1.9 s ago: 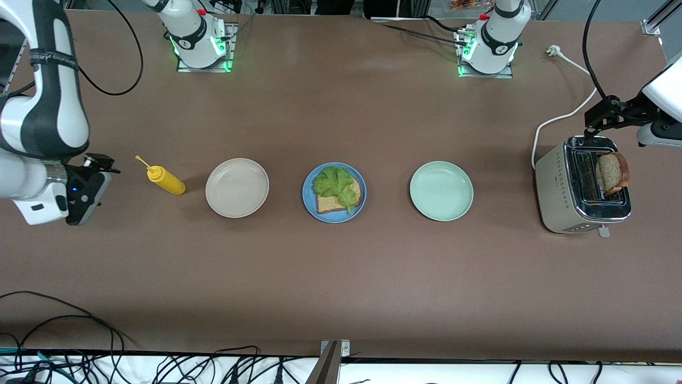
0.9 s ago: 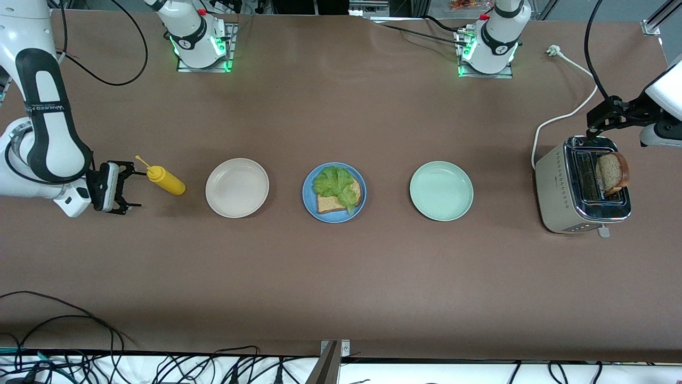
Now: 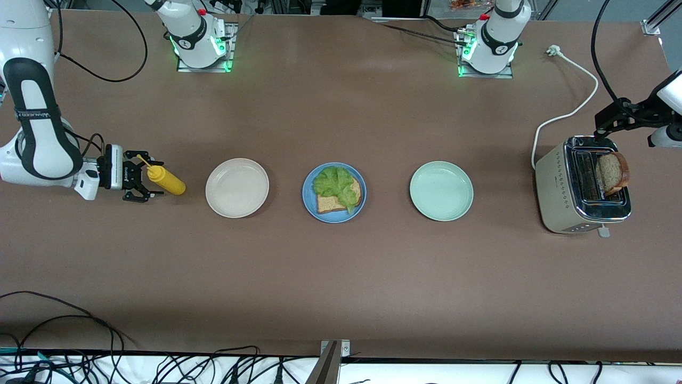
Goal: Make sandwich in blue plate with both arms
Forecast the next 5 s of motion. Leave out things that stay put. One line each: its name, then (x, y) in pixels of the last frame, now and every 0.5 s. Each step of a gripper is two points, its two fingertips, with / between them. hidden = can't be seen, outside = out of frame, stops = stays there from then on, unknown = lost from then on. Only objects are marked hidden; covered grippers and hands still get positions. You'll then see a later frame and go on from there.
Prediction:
yellow mustard bottle: (164, 179) (164, 179) (168, 174) (172, 178) (177, 182) (181, 186) (209, 193) (234, 195) (259, 188) (280, 178) (285, 177)
robot's left gripper: (598, 137)/(647, 142) (594, 137)/(643, 142) (592, 136)/(642, 142) (592, 137)/(642, 142) (586, 137)/(636, 143) (586, 136)/(635, 143) (589, 135)/(639, 141) (607, 137)/(657, 140) (626, 138)/(679, 138) (616, 143)/(666, 143) (613, 142)/(660, 142)
robot's right gripper: (161, 192)/(161, 165) (167, 191)/(167, 166) (172, 185)/(172, 174) (172, 184)/(172, 177) (171, 183)/(171, 178) (177, 190)/(178, 184) (199, 198)/(201, 192) (223, 201)/(225, 195) (253, 192)/(255, 186) (273, 176)/(273, 173) (275, 179)/(274, 176)

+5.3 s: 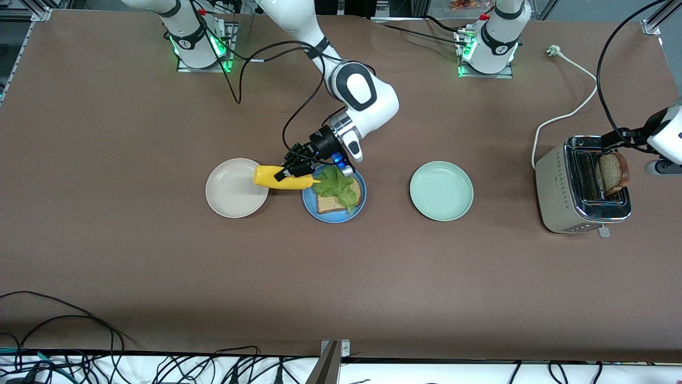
yellow mustard bottle: (283, 178) (290, 172) (291, 172) hidden (248, 193) (206, 187) (155, 185) (147, 183) (150, 181) stops
toasted bread slice: (612, 174) (612, 174) (612, 174) (612, 174) (612, 174) (613, 173) (632, 173) (584, 173) (516, 173) (449, 176) (395, 183)
robot's left gripper: (604, 148)/(646, 146) (591, 146)/(628, 144) (596, 146)/(633, 148) (598, 155)/(634, 159) (603, 159)/(623, 162) (617, 159)/(620, 160) (644, 152)/(648, 153) (644, 148)/(649, 149) (554, 157)/(557, 158) (454, 152)/(457, 153) (403, 170)/(405, 170)
robot's right gripper: (276, 179)/(274, 176) (280, 171)/(280, 169) (281, 170)/(283, 167) (271, 176)/(273, 172) (236, 190)/(239, 186) (196, 190)/(198, 186) (154, 192)/(155, 188) (142, 190)/(143, 186) (162, 188)/(162, 184) (156, 188)/(156, 184) (156, 187)/(156, 183)

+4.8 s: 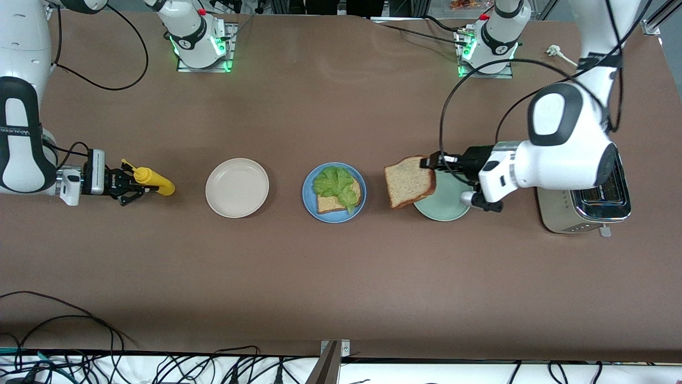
toasted bread slice: (409, 181) (372, 187) (347, 190) (330, 193) (336, 203) (335, 203) (329, 198) (324, 192) (328, 193) (332, 195) (334, 196)
robot's left gripper: (419, 163)/(421, 164) (379, 173)/(381, 174) (351, 172)/(354, 172) (331, 176)/(333, 176) (340, 186)/(342, 186) (337, 186)/(339, 186) (328, 179)/(331, 178) (325, 175)/(327, 175) (327, 180)/(336, 179) (344, 193)/(367, 191) (355, 193)/(380, 192)
robot's right gripper: (157, 188)/(157, 183) (151, 188)/(151, 183) (152, 191)/(152, 179) (135, 196)/(136, 169) (105, 195)/(109, 167) (70, 181)/(80, 152) (48, 168)/(74, 147) (60, 156)/(98, 148) (92, 133)/(133, 135) (42, 122)/(83, 124) (45, 123)/(86, 124)

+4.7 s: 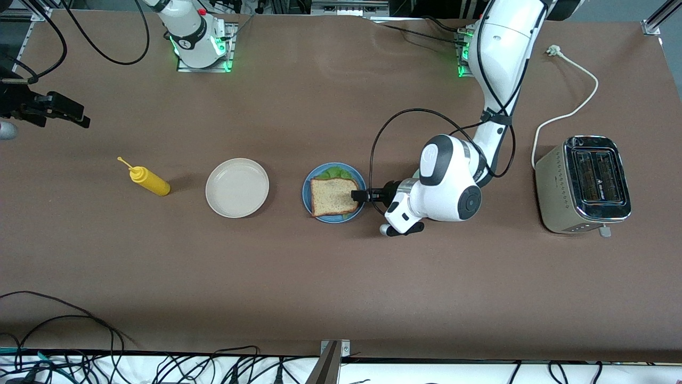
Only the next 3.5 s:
robot's left gripper: (352, 193)/(376, 191) (372, 194)/(397, 192) (442, 204)/(473, 206) (514, 203)/(551, 207) (556, 180)/(597, 184) (586, 155)/(632, 159) (607, 124)/(658, 129) (600, 124)/(649, 129)
robot's right gripper: (45, 123)/(86, 124) (44, 123)/(85, 124) (33, 122)/(74, 124) (34, 126)/(75, 127) stops

